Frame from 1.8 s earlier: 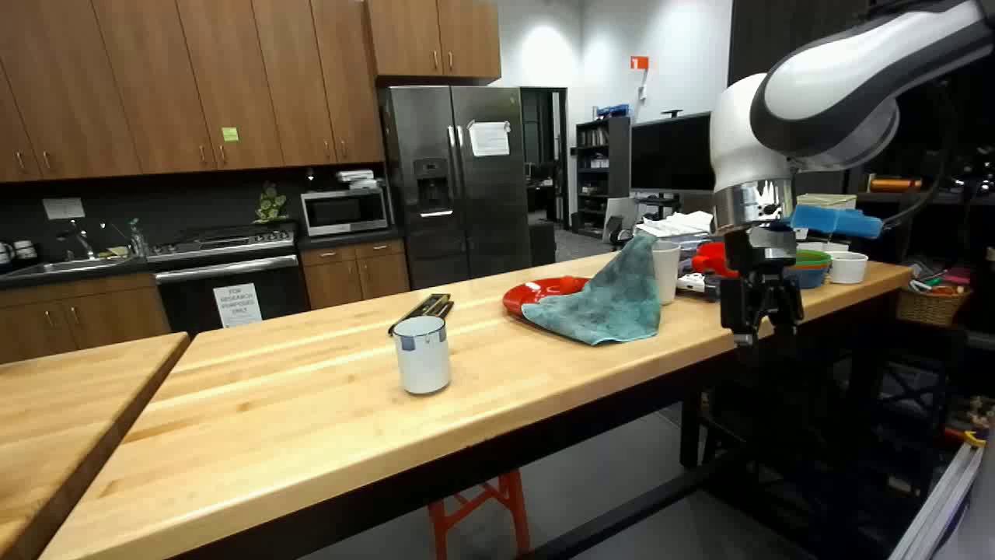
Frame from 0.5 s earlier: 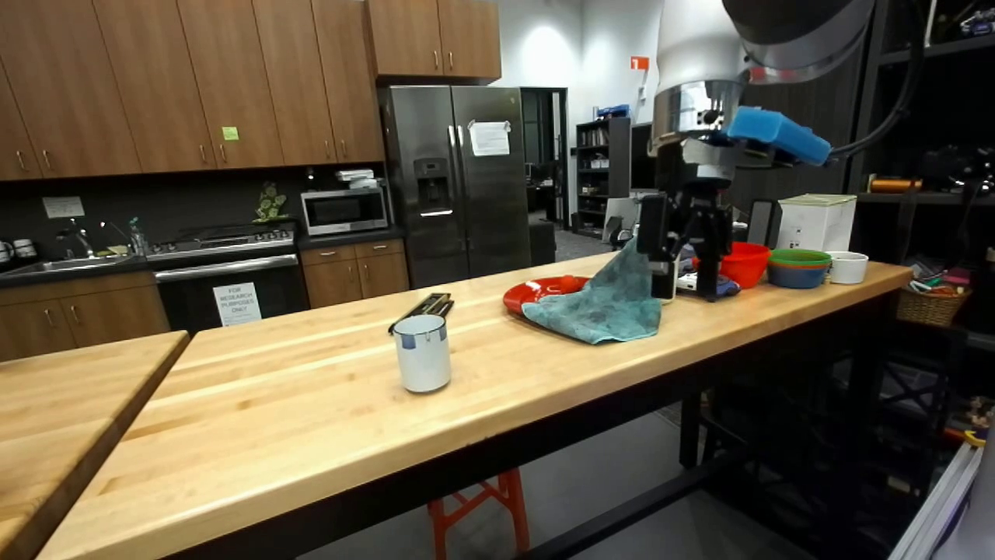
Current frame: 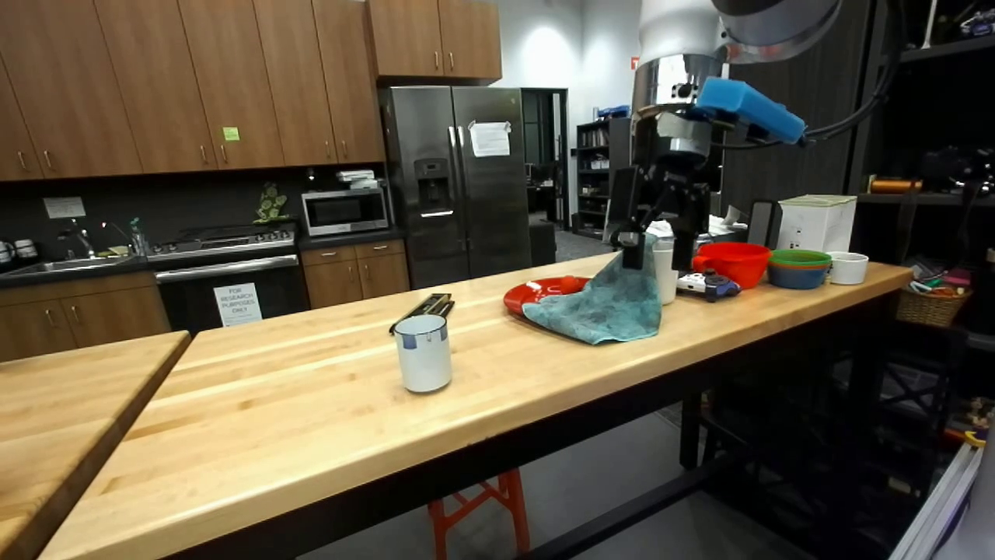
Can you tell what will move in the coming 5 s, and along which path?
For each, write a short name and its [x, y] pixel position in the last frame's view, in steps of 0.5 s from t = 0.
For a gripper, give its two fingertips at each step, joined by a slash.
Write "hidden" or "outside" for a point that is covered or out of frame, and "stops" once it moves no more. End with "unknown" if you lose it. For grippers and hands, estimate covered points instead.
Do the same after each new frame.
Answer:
gripper: [678, 273]/[635, 272] [677, 250]/[631, 242] [681, 241]/[633, 232] [685, 238]/[632, 229] [699, 231]/[648, 220] [690, 235]/[639, 223] stops

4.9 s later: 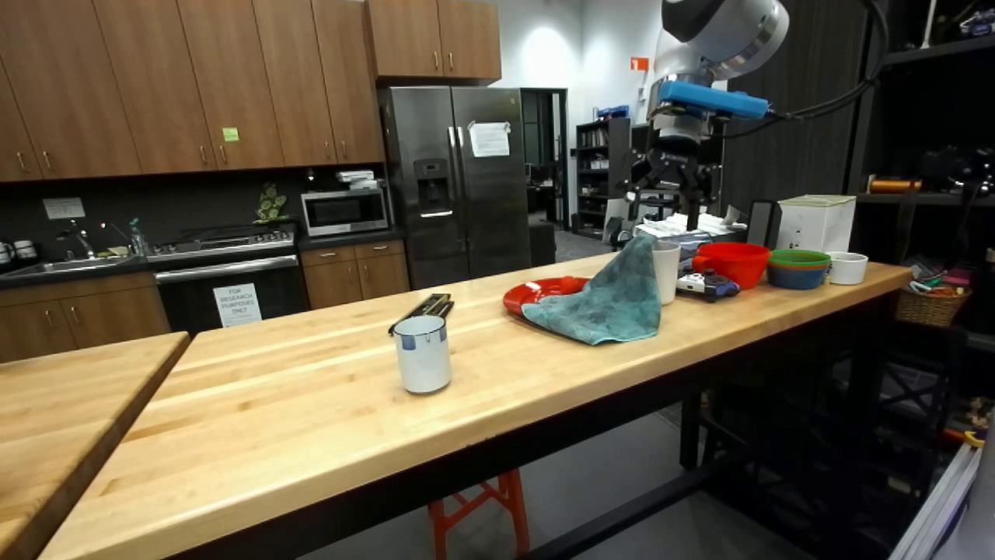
gripper: [688, 232]/[635, 222] [688, 232]/[635, 222] [692, 227]/[641, 215] [570, 217]/[514, 199] [502, 222]/[444, 204] [515, 206]/[463, 188] [523, 197]/[475, 179] [528, 192]/[484, 174] [538, 191]/[497, 174] [543, 191]/[503, 174] [545, 191]/[505, 174]

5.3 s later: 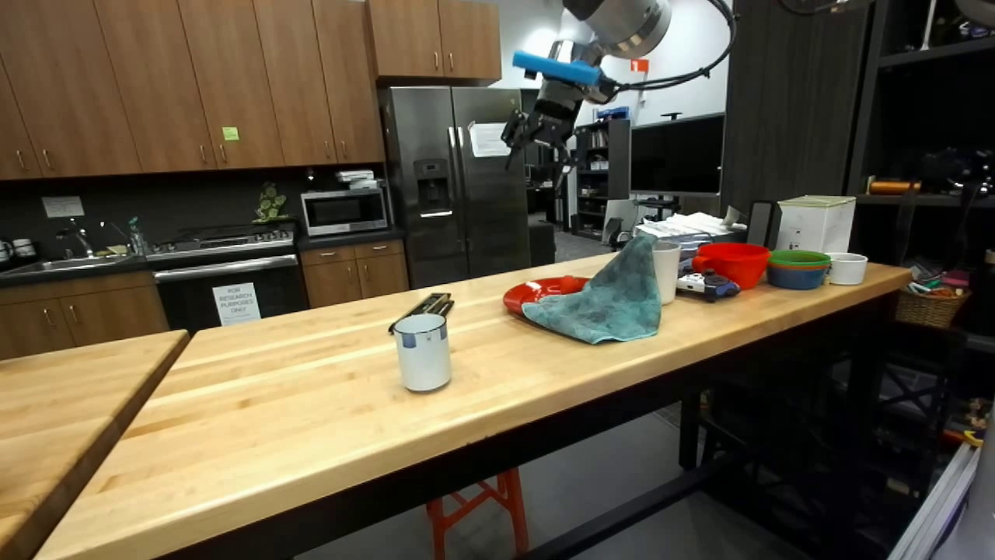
gripper: [554, 187]/[511, 173] [566, 169]/[516, 155] [565, 169]/[515, 155] [565, 170]/[515, 156] [565, 172]/[515, 158] [584, 164]/[542, 149] [600, 150]/[561, 132] [606, 152]/[568, 134] [617, 197]/[576, 181] [627, 219]/[584, 203] [631, 222]/[588, 205]

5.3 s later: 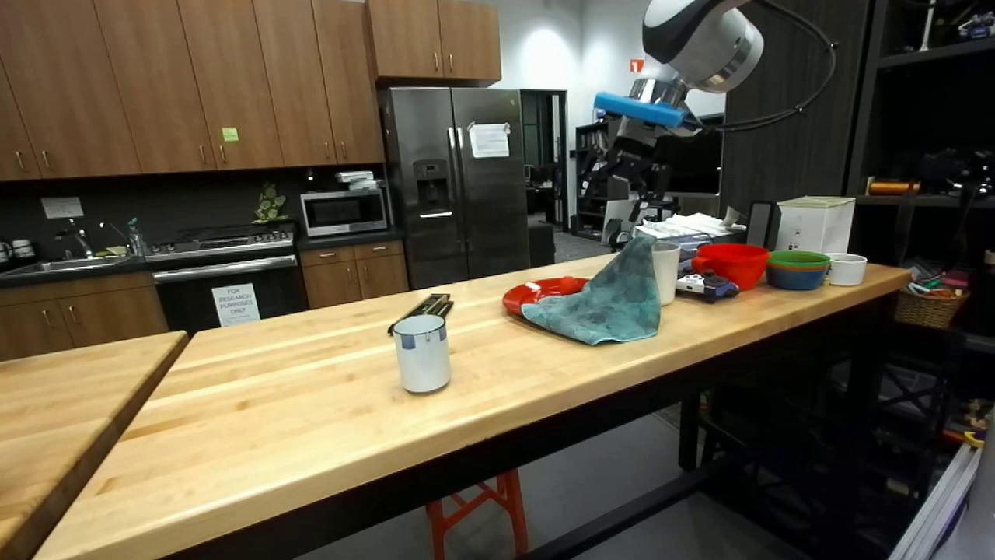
gripper: [629, 222]/[586, 206] [638, 220]/[599, 203] [632, 215]/[598, 198] [624, 214]/[592, 197] [639, 206]/[609, 189] [653, 200]/[624, 182] [661, 209]/[630, 191] [666, 213]/[634, 195] [674, 224]/[641, 207] [680, 227]/[645, 211] [692, 233]/[654, 220]

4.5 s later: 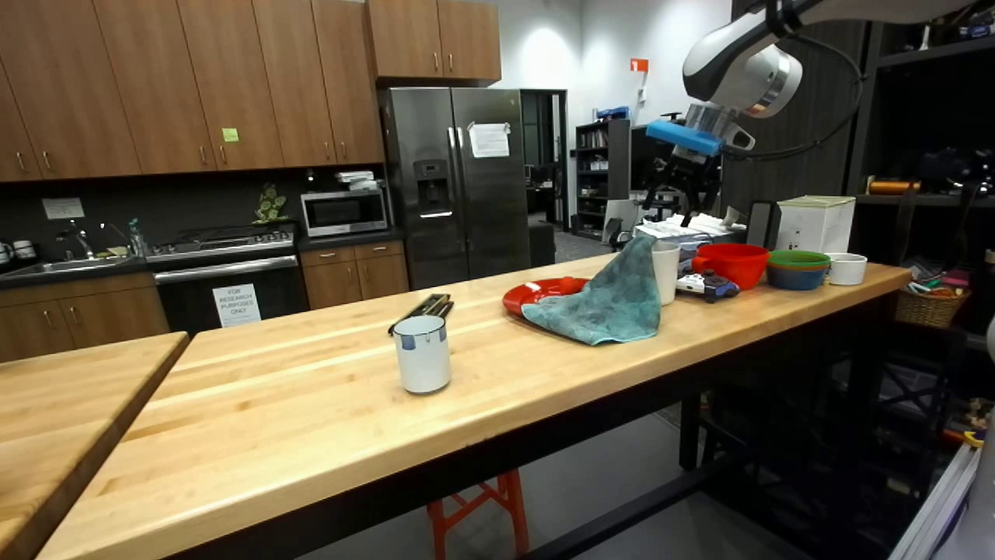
gripper: [681, 227]/[646, 211] [692, 234]/[654, 220] [697, 236]/[657, 225] [696, 238]/[656, 226] [697, 242]/[655, 232] [685, 238]/[643, 228] [674, 240]/[633, 229] [667, 242]/[626, 231] [664, 237]/[623, 226] [666, 234]/[626, 222] [668, 231]/[630, 218]

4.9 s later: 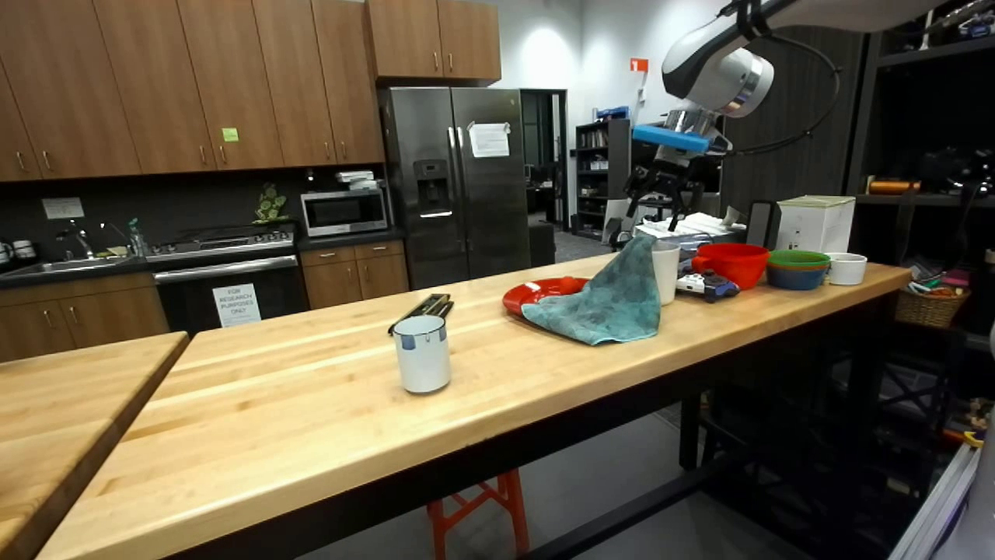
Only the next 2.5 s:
gripper: [668, 232]/[630, 219] [669, 231]/[631, 218] [669, 234]/[630, 221] [667, 239]/[629, 226] [665, 250]/[627, 237] [660, 250]/[621, 237]

